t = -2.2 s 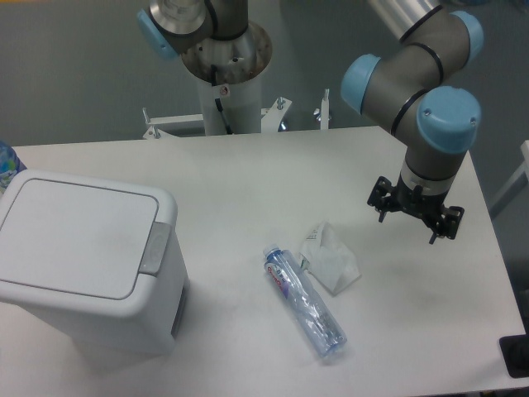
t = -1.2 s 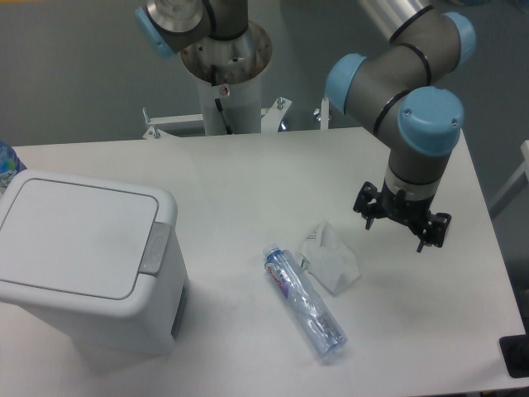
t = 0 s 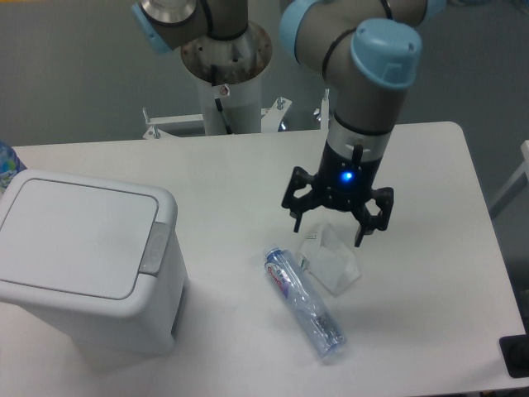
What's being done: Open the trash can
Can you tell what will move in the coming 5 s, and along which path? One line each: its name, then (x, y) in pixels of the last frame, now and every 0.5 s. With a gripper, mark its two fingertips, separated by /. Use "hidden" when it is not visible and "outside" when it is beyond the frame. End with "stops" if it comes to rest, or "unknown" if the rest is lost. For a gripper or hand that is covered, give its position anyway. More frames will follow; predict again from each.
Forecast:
white trash can lid: (75, 237) (75, 237) (75, 237) (75, 237) (75, 237) (75, 237) (75, 237) (75, 237) (75, 237) (62, 227) (32, 205)
gripper: (356, 241)/(302, 227) (313, 239)/(253, 228) (247, 245)/(181, 228) (235, 251)/(172, 234) (233, 261)/(171, 244) (234, 261)/(171, 244) (216, 265)/(155, 246) (224, 267)/(163, 250) stops

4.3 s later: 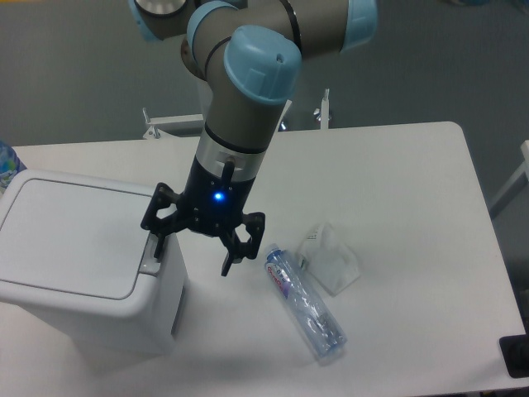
white trash can lid: (75, 237) (45, 215) (15, 192) (12, 200) (10, 205) stops
gripper: (222, 269)/(161, 252) (222, 269)/(161, 252) (222, 270)/(161, 253) (222, 270)/(161, 253) (223, 270)/(161, 252) (267, 272)/(204, 259) (322, 270)/(263, 258) (380, 250)/(327, 233) (400, 234)/(353, 212) (411, 228)/(367, 203) (410, 228)/(367, 203)

